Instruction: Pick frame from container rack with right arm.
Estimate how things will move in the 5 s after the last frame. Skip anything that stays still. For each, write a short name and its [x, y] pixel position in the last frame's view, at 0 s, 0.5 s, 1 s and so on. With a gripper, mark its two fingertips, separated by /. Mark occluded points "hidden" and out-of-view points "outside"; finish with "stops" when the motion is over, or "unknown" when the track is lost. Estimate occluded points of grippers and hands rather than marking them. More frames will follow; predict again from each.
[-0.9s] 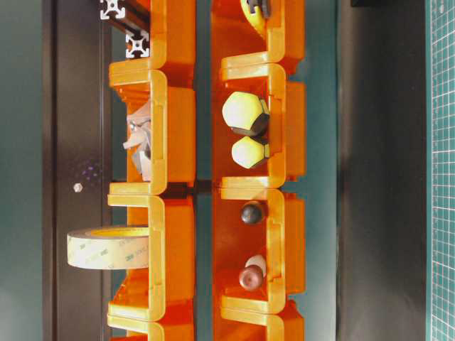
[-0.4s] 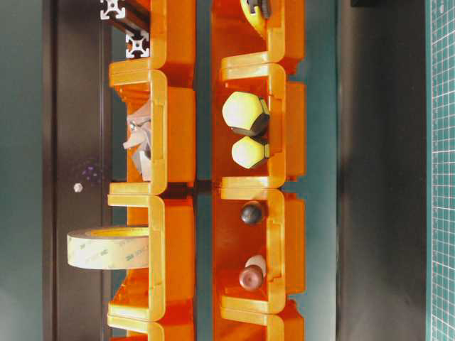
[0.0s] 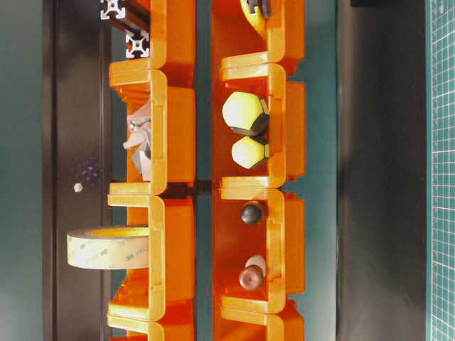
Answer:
black aluminium extrusion frame: [144, 38] [144, 38] [144, 38] [144, 38] [144, 38] [144, 38] [144, 38] [121, 12] [14, 23] [93, 90] [299, 147]
black robot gripper: outside outside outside outside [75, 20]/[151, 18] [92, 27]/[161, 24] [122, 31]/[152, 28] [103, 10]/[135, 7] outside outside [338, 158]/[385, 132]

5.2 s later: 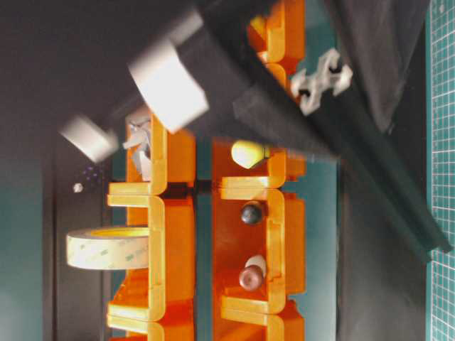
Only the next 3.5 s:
black aluminium extrusion frame: [378, 168] [383, 174] [419, 170] [430, 163] hidden hidden hidden hidden
black robot gripper: [338, 158]/[385, 132] [349, 167]/[396, 141] [386, 163]/[431, 137] [402, 156]/[444, 130] outside outside outside outside

